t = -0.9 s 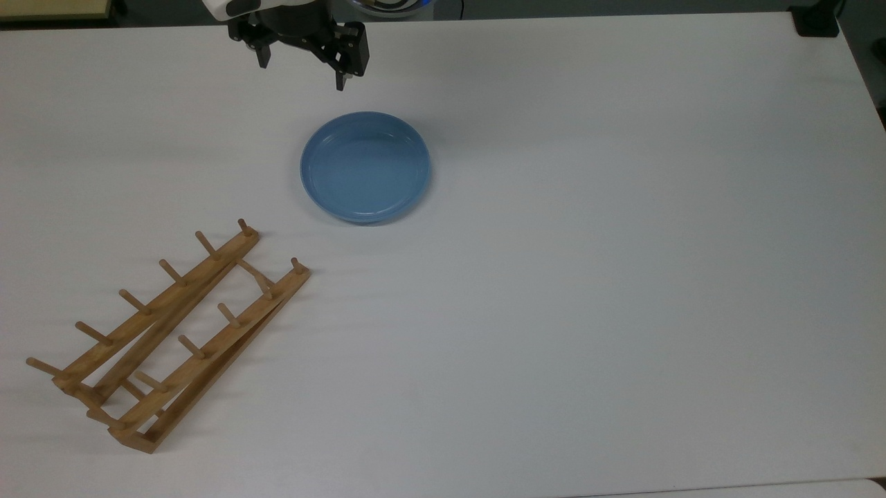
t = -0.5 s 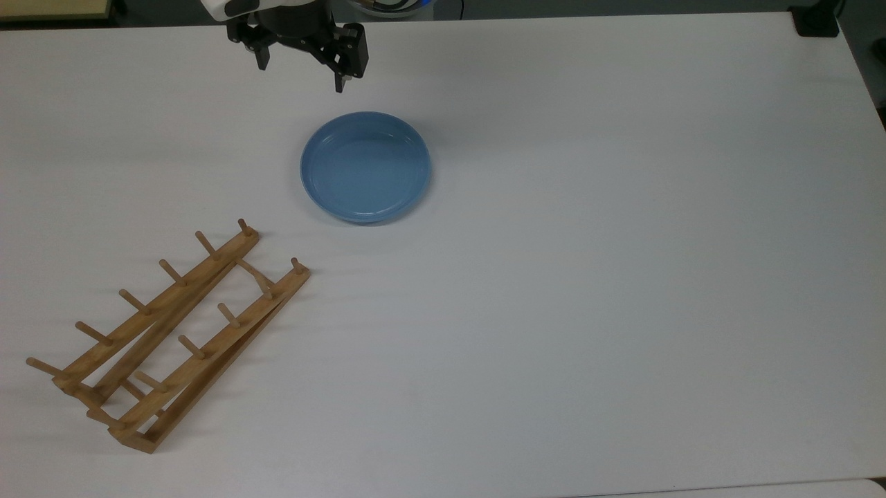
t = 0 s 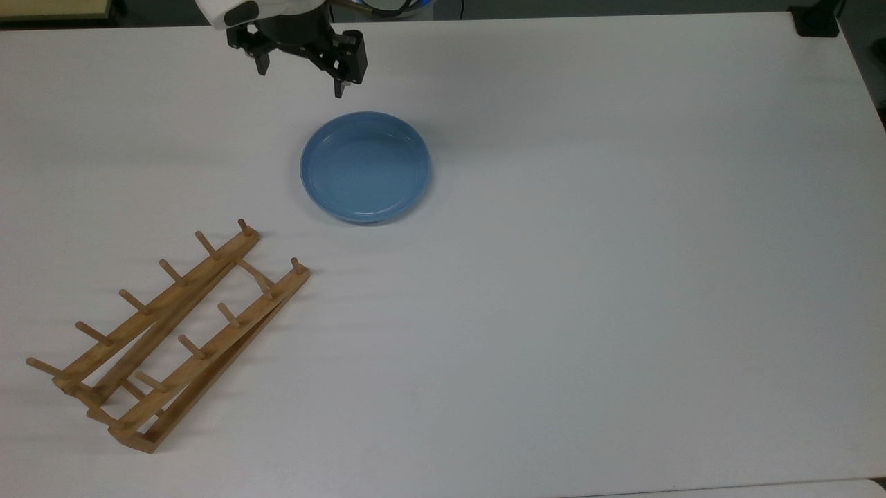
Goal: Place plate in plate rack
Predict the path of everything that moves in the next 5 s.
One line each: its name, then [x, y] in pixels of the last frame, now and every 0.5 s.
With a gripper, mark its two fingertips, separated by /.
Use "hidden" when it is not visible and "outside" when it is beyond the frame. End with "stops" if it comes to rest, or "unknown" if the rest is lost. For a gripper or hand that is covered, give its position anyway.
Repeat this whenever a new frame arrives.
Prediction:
blue plate: [365, 167] [365, 167] [365, 167] [365, 167] [365, 167] [366, 167] [373, 167] [380, 173] [377, 181] [361, 189] [269, 241]
gripper: [267, 70]/[337, 90] [279, 81]/[348, 96] [287, 91]/[355, 103] [287, 110]/[355, 116] [269, 145]/[329, 139] [304, 184]/[341, 177] [313, 184]/[333, 180] [318, 184]/[325, 183] [315, 186]/[319, 185] [290, 184]/[293, 184] [185, 219]/[190, 219]

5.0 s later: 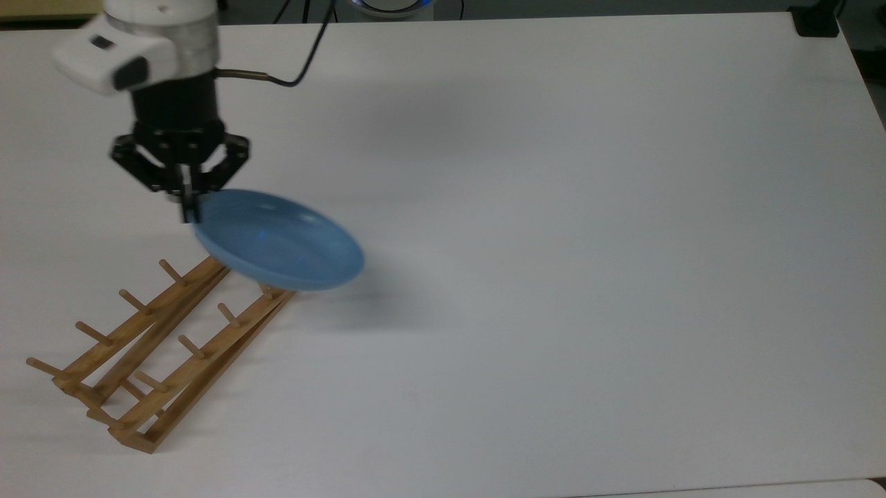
blue plate: [278, 239] [181, 261] [124, 281] [79, 302] [79, 319] [96, 326] [113, 327] stops
gripper: [200, 215]/[204, 215] [84, 221]/[89, 222] [15, 228]/[20, 230] outside outside/[0, 272] [9, 279]/[14, 280] [35, 284]/[39, 285] [23, 277]/[66, 288] [21, 254]/[103, 276] [122, 184]/[191, 198] [276, 122]/[341, 140]

